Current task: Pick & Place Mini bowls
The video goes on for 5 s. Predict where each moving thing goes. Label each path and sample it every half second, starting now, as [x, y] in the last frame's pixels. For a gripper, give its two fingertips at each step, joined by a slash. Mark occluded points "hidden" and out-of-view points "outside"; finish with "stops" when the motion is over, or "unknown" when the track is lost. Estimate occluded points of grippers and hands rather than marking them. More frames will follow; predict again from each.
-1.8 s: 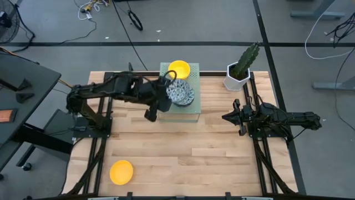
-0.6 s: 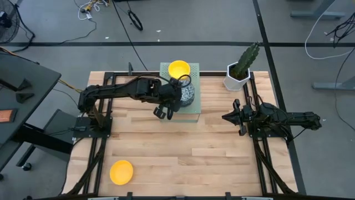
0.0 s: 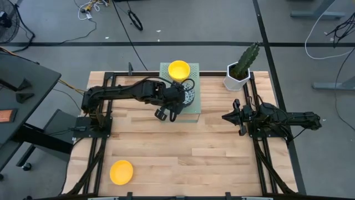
robot's left gripper: [177, 103]/[177, 103] [178, 102]/[177, 104] [178, 98]/[175, 103] [174, 98]/[171, 104] [167, 109]/[165, 115] [161, 129]/[158, 136] [154, 148]/[150, 154] [145, 162]/[140, 168] [138, 167]/[133, 173] [126, 165]/[121, 171] [118, 164]/[113, 170]

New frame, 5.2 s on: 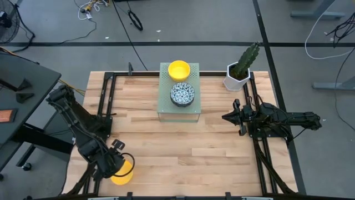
robot's left gripper: [116, 163]/[112, 169] [116, 160]/[115, 166] [116, 162]/[118, 167] stops

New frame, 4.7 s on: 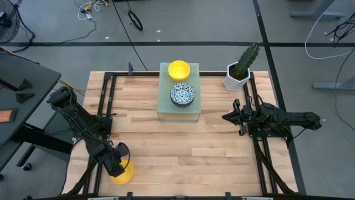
yellow bowl: [121, 172] [131, 170] [141, 169] [151, 154] [161, 121] [168, 89] [163, 69] [166, 61] [173, 56] [178, 56] [178, 62]
robot's left gripper: [118, 164]/[118, 164] [121, 167]/[121, 167] [132, 166]/[133, 166] [151, 145]/[151, 145] [162, 109]/[162, 110] [160, 84]/[160, 84] [154, 64]/[154, 64] [158, 58]/[158, 58] [164, 52]/[164, 52] [170, 55]/[170, 55] [171, 62]/[171, 62]

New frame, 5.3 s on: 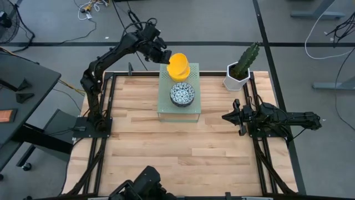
robot's left gripper: [170, 63]/[170, 63] [168, 63]/[168, 63] [168, 62]/[169, 62] [169, 64]/[170, 64] [171, 64]/[171, 64] [170, 64]/[171, 64] [169, 64]/[172, 64] [171, 59]/[174, 60] [172, 61]/[174, 64] [177, 72]/[177, 72] [170, 92]/[170, 92]

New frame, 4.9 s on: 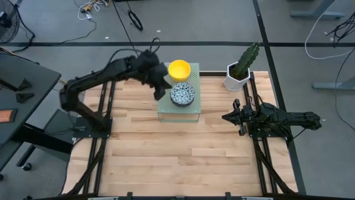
robot's left gripper: [172, 87]/[172, 87] [166, 104]/[166, 104] [167, 112]/[167, 112] [166, 115]/[166, 115] [151, 123]/[151, 123] [144, 123]/[144, 123] [139, 119]/[139, 119] [138, 119]/[138, 119] [135, 119]/[135, 119] [135, 120]/[135, 120] [137, 122]/[137, 122]

